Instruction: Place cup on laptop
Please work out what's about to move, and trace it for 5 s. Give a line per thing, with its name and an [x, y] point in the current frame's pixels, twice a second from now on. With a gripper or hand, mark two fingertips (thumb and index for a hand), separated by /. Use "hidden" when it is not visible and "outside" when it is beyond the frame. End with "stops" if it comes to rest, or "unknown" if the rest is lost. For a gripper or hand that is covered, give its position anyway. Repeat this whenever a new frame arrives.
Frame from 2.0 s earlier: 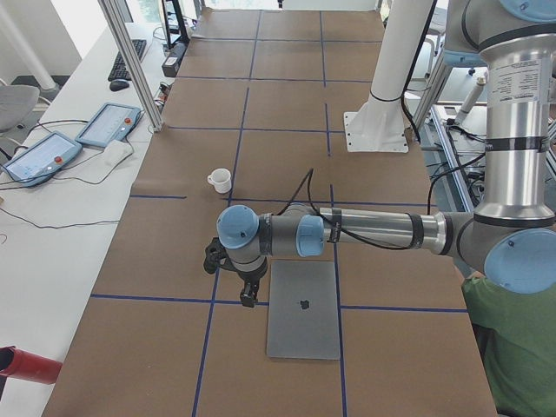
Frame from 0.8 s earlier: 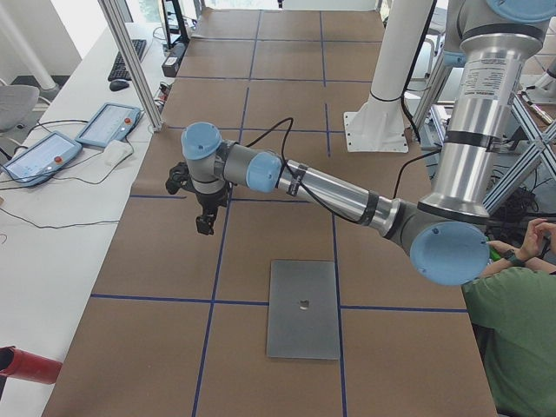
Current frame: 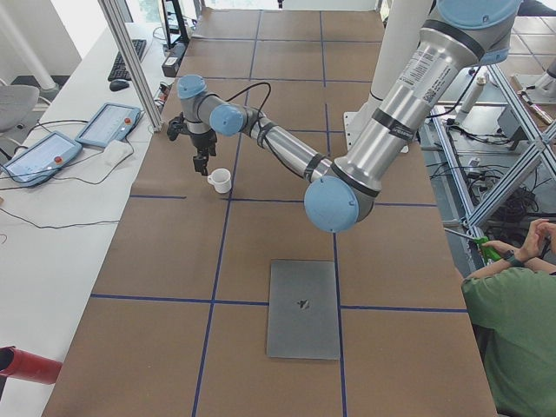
white cup: [221, 181] [221, 181] [221, 181] [221, 181] [218, 180] [213, 178] [209, 177] [230, 202] [259, 235] [280, 265] [295, 293]
human hand with wristwatch on the right: [547, 238]/[553, 228] [523, 225]/[532, 215] [521, 234]/[528, 225] [521, 246]/[526, 239] [528, 249]/[532, 242] [539, 248]/[542, 238] [551, 246]/[553, 233] [553, 246]/[554, 232] [553, 247]/[553, 232] outside outside
robot's left gripper: [206, 176]/[214, 158] [197, 180]/[204, 163] [204, 185]/[211, 169] [209, 187]/[215, 172] [211, 188]/[215, 178] [211, 184]/[212, 181] [197, 180]/[198, 177] [200, 196]/[201, 193] [237, 237]/[238, 233] [271, 278]/[272, 273] [278, 301]/[278, 296]

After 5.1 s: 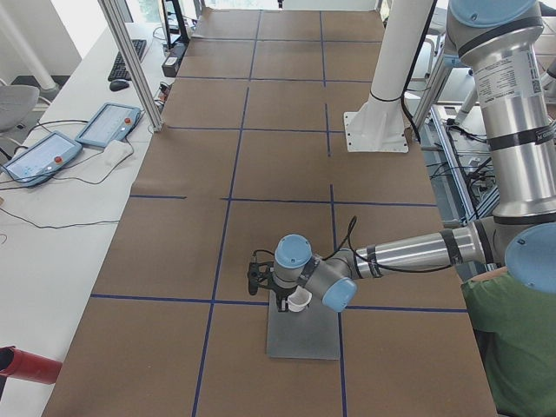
robot's left gripper: [278, 302]/[278, 297] [281, 304]/[281, 300] [282, 305]/[282, 301] [284, 308]/[284, 297] [284, 312]/[284, 284] [270, 305]/[274, 278] [239, 305]/[248, 278] [225, 312]/[235, 281] [244, 316]/[250, 283] [243, 315]/[248, 281] [242, 314]/[245, 280]

